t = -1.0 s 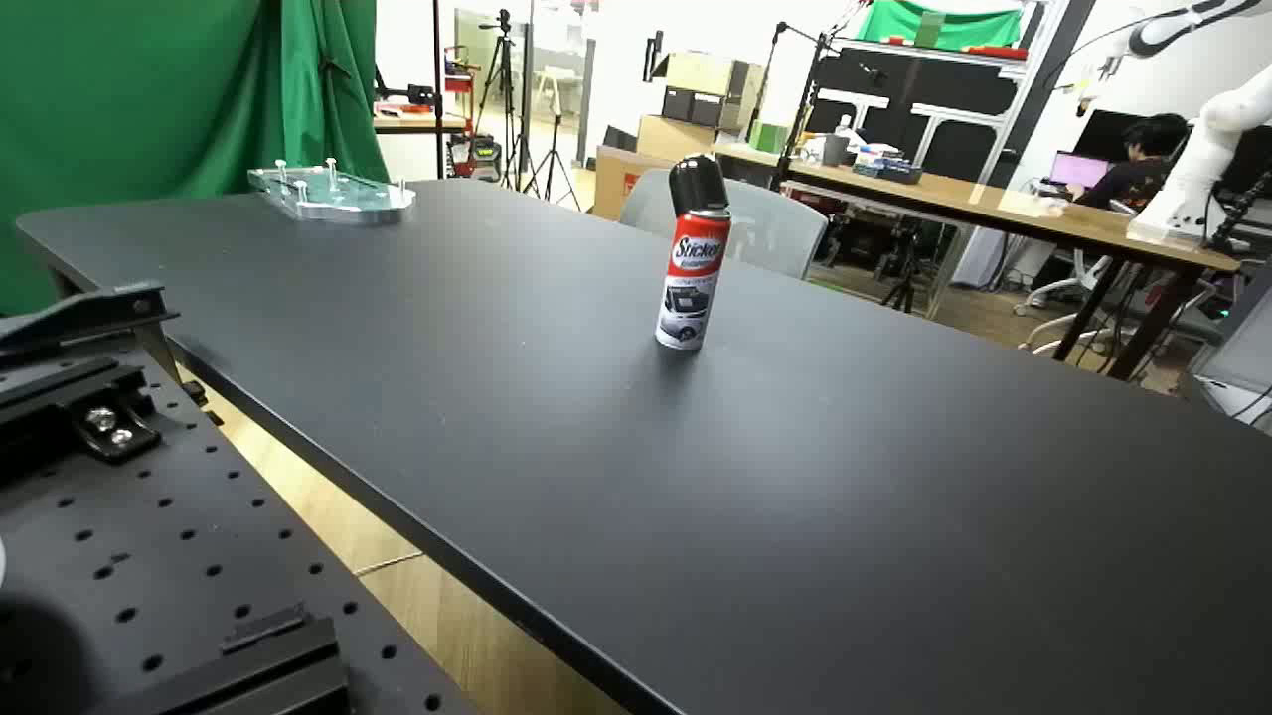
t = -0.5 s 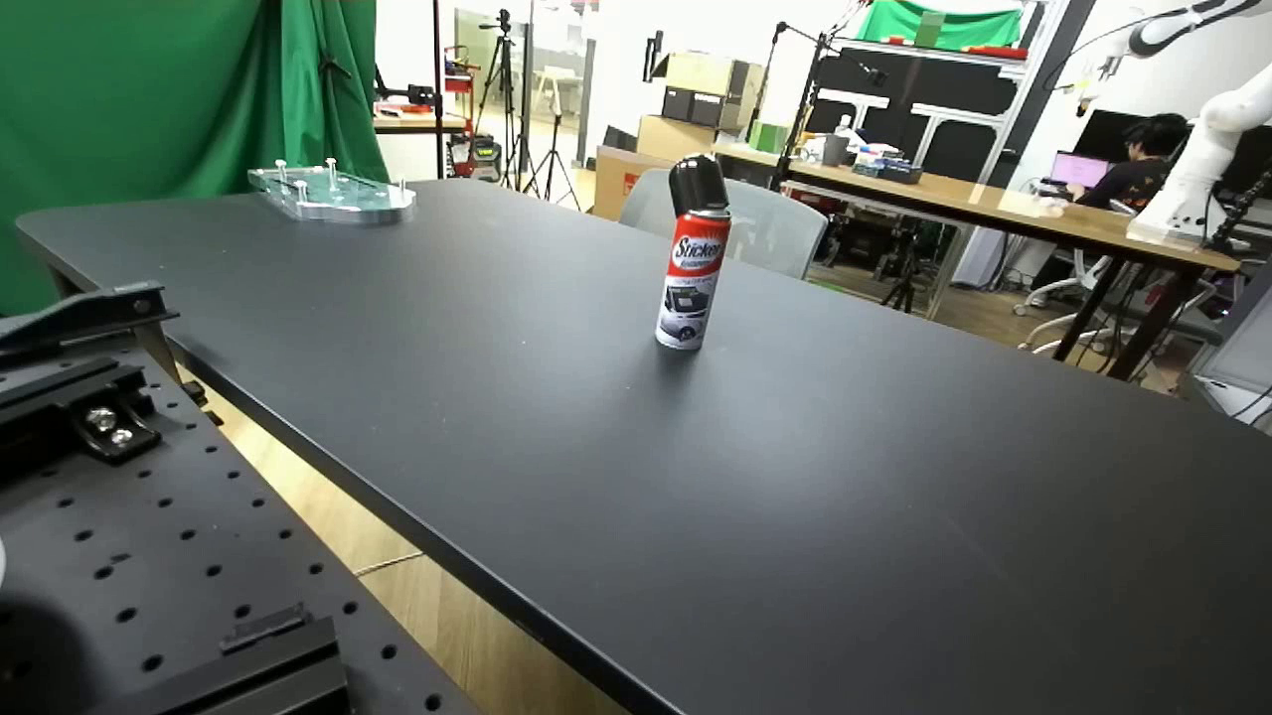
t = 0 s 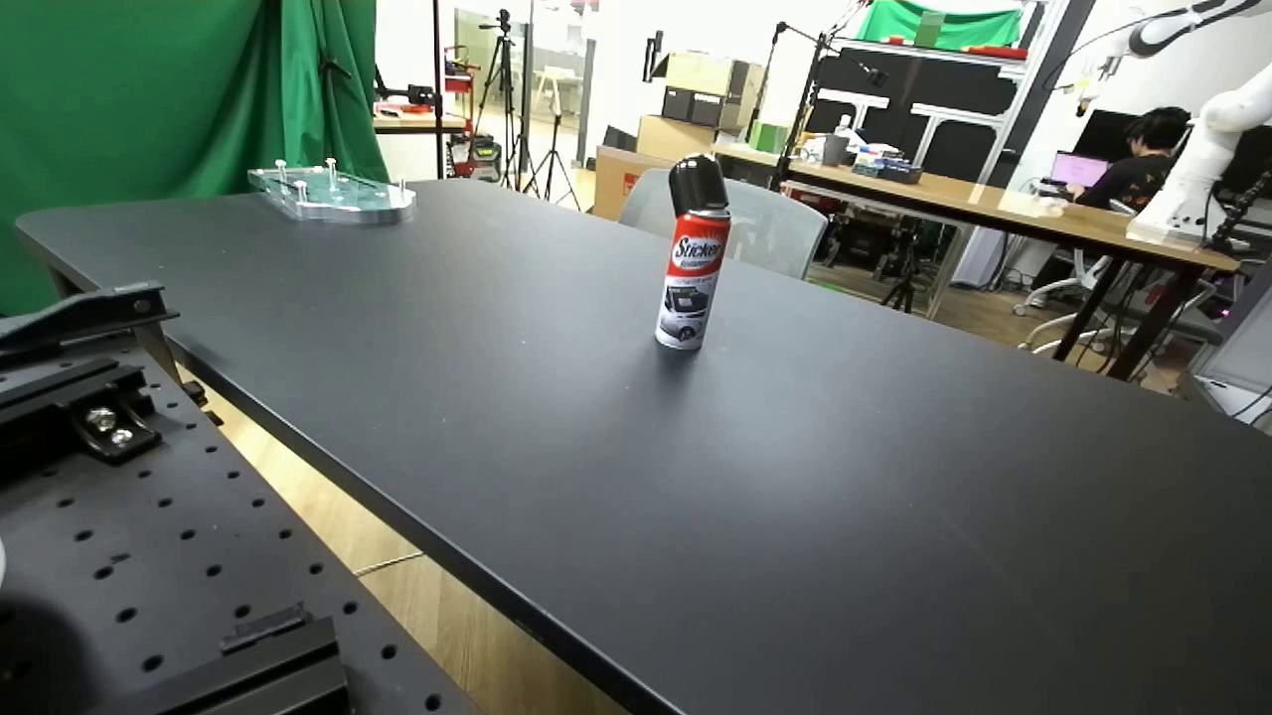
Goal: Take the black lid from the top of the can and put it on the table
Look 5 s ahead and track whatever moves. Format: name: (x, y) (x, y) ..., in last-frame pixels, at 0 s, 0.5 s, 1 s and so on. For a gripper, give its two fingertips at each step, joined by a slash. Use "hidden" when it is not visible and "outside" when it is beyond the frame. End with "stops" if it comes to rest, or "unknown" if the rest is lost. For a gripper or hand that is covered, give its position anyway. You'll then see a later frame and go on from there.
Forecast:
black lid: (698, 183) (698, 183) (698, 183) (698, 183) (698, 183) (697, 182) (693, 175) (670, 169) (633, 163) (593, 213) (564, 280)
black robot gripper: outside outside (670, 76)/(787, 69) (667, 97)/(783, 96) (661, 153)/(768, 155) (655, 172)/(749, 169) (660, 170)/(729, 170) (640, 164)/(698, 168) (603, 156)/(659, 164) (567, 203)/(621, 217) (539, 266)/(590, 284)

